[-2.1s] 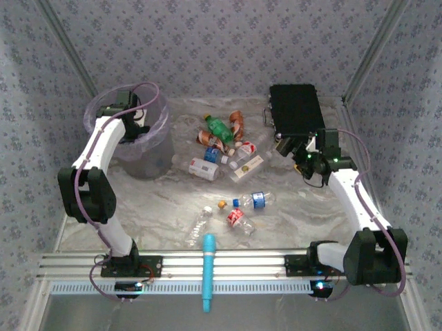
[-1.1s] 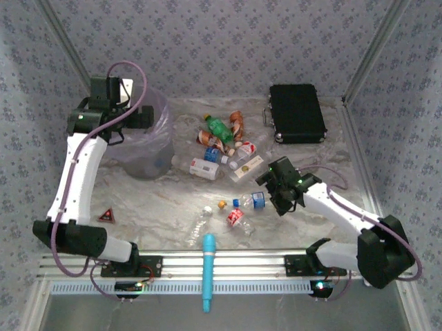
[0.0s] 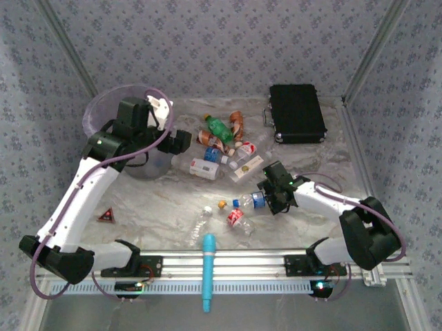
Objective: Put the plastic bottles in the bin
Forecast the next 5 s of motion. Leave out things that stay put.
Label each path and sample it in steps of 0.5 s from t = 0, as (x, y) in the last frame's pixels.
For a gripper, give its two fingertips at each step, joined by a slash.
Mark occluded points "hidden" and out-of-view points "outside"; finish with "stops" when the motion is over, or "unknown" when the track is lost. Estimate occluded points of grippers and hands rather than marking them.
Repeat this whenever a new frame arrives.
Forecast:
blue-label bottle with blue cap: (255, 201) (256, 194) (269, 176) (261, 152) (254, 147) (254, 146) (250, 141) (210, 100) (141, 88) (136, 113) (139, 127)
robot's left gripper: (162, 127)/(187, 136) (165, 128)/(190, 137) (194, 131)/(215, 143) (236, 147)/(252, 155) (244, 151)/(257, 157) (246, 151)/(256, 155) (244, 149)/(253, 153) (208, 108)/(219, 111) (128, 103)/(142, 101) (124, 128)/(137, 126) (139, 134)/(152, 133)
robot's right gripper: (262, 189)/(271, 205) (265, 185)/(271, 198) (279, 165)/(286, 179) (265, 136)/(276, 144) (254, 132)/(264, 139) (254, 130)/(264, 137) (270, 124)/(285, 136) (281, 133)/(298, 146) (276, 140)/(294, 151) (270, 147)/(291, 154) (271, 148)/(293, 155)

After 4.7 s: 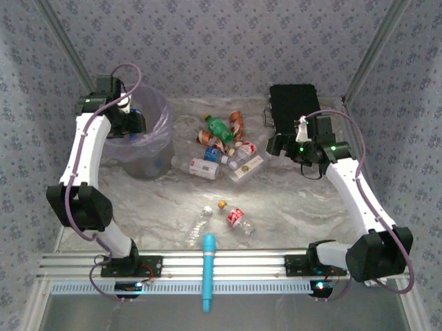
blue-label bottle with blue cap: (134, 123) (142, 130) (143, 131) (144, 132) (146, 133) (146, 133) hidden hidden hidden hidden (146, 133)
red-label bottle with yellow cap: (237, 219) (237, 219) (237, 219) (237, 219) (237, 219) (239, 207) (246, 179) (239, 141) (228, 127) (228, 126) (190, 97)
robot's left gripper: (128, 130)/(141, 128) (139, 138)/(152, 137) (137, 140)/(157, 138) (130, 134)/(156, 131) (116, 113)/(145, 109) (129, 113)/(155, 107) (154, 113)/(175, 107) (203, 123)/(220, 118) (226, 129)/(238, 123) (229, 128)/(238, 124) (201, 97)/(210, 93)
robot's right gripper: (270, 147)/(292, 154) (271, 149)/(293, 155) (269, 152)/(291, 157) (239, 207)/(257, 196) (238, 231)/(255, 215) (241, 232)/(254, 220) (248, 210)/(261, 202) (239, 155)/(253, 150) (227, 142)/(240, 135) (224, 142)/(241, 134) (244, 145)/(267, 137)

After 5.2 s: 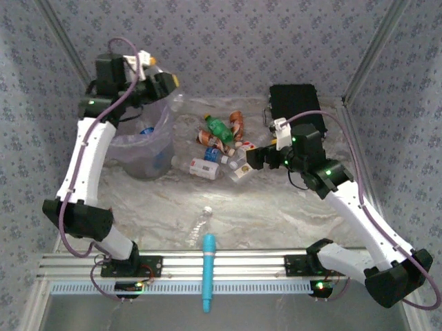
red-label bottle with yellow cap: (166, 85) (122, 104) (125, 118) hidden hidden hidden hidden hidden hidden hidden hidden
robot's left gripper: (166, 88)/(176, 83) (115, 103)/(129, 98) (115, 126)/(129, 123) (127, 146)/(141, 144) (125, 146)/(147, 142) (120, 134)/(146, 130) (114, 120)/(143, 118) (122, 120)/(152, 121) (163, 140)/(187, 142) (203, 148)/(223, 151) (232, 160)/(250, 161)
robot's right gripper: (249, 151)/(271, 143) (254, 155)/(277, 149) (258, 157)/(280, 152) (259, 157)/(282, 154) (272, 162)/(292, 173) (262, 161)/(281, 174) (258, 158)/(274, 173) (254, 154)/(267, 168) (255, 155)/(266, 166) (265, 145)/(274, 155) (254, 141)/(264, 150)

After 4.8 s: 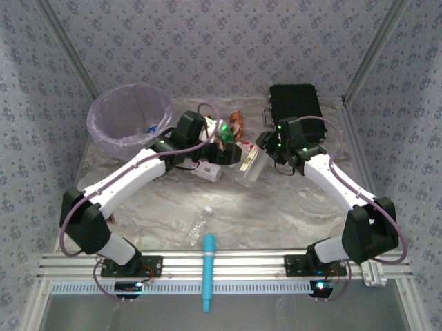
square clear bottle with cream label: (253, 161) (247, 158) (247, 157) (210, 131) (174, 106) (145, 89) (144, 106) (143, 123) (144, 128) stops
robot's left gripper: (222, 154)/(241, 156) (238, 158)/(255, 159) (242, 158)/(251, 159) (240, 156)/(250, 157) (205, 101)/(215, 101) (128, 91)/(140, 89) (128, 112)/(140, 109) (135, 133)/(147, 131) (133, 136)/(154, 132) (121, 121)/(147, 117) (141, 129)/(170, 136)
robot's right gripper: (260, 141)/(270, 150) (250, 140)/(259, 148) (249, 138)/(259, 147) (271, 126)/(284, 141) (291, 140)/(306, 156) (285, 145)/(301, 161) (284, 148)/(300, 163) (283, 149)/(299, 164) (278, 151)/(295, 166) (255, 159)/(274, 171) (267, 153)/(285, 167)

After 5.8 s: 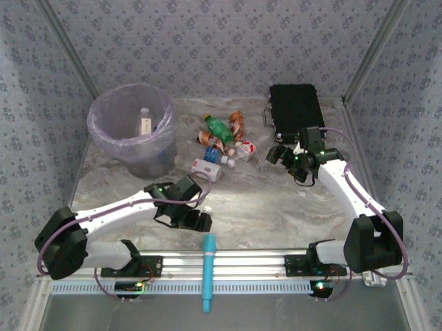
clear unlabelled bottle with white cap: (198, 227) (199, 226) (205, 169) (151, 92) (143, 97) (152, 116) (156, 123) stops
turquoise toy microphone: (208, 272) (217, 272) (224, 273) (234, 275) (238, 276) stops
robot's left gripper: (190, 227)/(207, 229) (194, 226)/(206, 227) (204, 183)/(214, 185) (144, 85)/(154, 84) (142, 106)/(149, 104) (149, 131)/(161, 127) (146, 118)/(158, 116) (154, 128)/(162, 126) (142, 113)/(163, 110) (133, 117)/(159, 115) (151, 135)/(174, 133)
robot's right gripper: (270, 159)/(289, 172) (271, 160)/(290, 173) (273, 159)/(292, 173) (273, 161)/(291, 175) (272, 162)/(291, 174) (270, 164)/(289, 176) (270, 162)/(288, 174) (268, 162)/(287, 174) (264, 145)/(282, 161) (263, 129)/(278, 147) (258, 132)/(272, 149)

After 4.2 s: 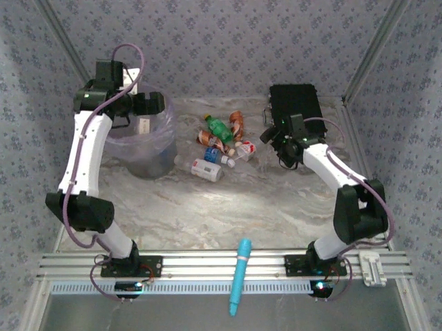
red-label bottle with white cap: (247, 148) (247, 148) (247, 148) (249, 151) (251, 150) (256, 142) (251, 142) (244, 141) (242, 140) (210, 117) (157, 80)
robot's left gripper: (134, 107)/(160, 105) (143, 127)/(167, 126) (152, 134)/(174, 132) (152, 134)/(175, 132) (171, 127)/(188, 126) (220, 134)/(237, 135) (232, 140)/(250, 138) (240, 142)/(254, 140) (241, 142)/(252, 140) (231, 131)/(242, 131) (157, 88)/(170, 87)
robot's right gripper: (265, 139)/(282, 156) (260, 130)/(275, 148) (256, 133)/(270, 150) (255, 135)/(266, 148) (259, 136)/(268, 147) (257, 118)/(267, 127) (248, 115)/(257, 124) (240, 115)/(249, 123) (238, 113)/(250, 125) (272, 101)/(285, 116) (275, 130)/(290, 143)

